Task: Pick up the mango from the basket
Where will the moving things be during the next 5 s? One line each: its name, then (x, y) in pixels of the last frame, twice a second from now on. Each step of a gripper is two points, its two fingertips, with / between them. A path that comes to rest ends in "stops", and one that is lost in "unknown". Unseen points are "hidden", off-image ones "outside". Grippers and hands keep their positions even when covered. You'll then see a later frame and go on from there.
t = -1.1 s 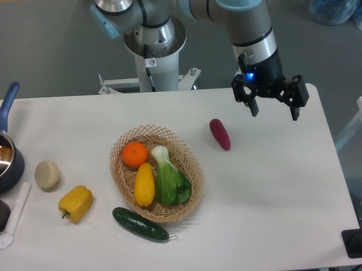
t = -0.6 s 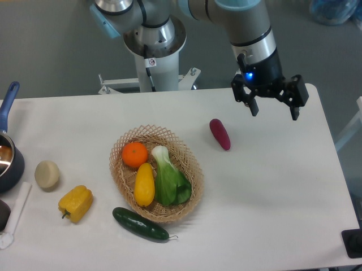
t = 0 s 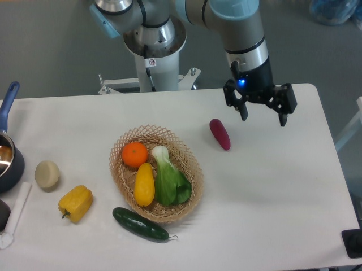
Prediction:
gripper: (288, 121)/(252, 116) (271, 133)/(234, 129) (233, 159)/(197, 157) (195, 177)/(160, 174) (179, 185)/(147, 180) (173, 186)/(143, 179) (169, 186)/(139, 179) (168, 188)/(139, 181) (167, 189)/(138, 182) (163, 189)/(141, 184) (159, 190)/(146, 186)

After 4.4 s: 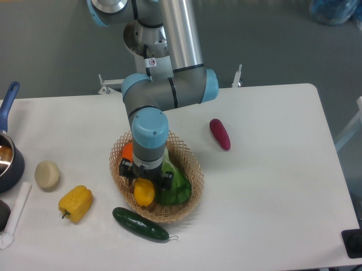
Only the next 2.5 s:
yellow mango: (144, 185) (147, 186) (150, 187) (204, 191) (243, 178) (262, 168)
gripper: (166, 189)/(140, 182) (159, 189)/(146, 186) (167, 190)/(153, 187) (231, 194)/(214, 193) (267, 178)/(249, 176) (290, 163)/(273, 162)

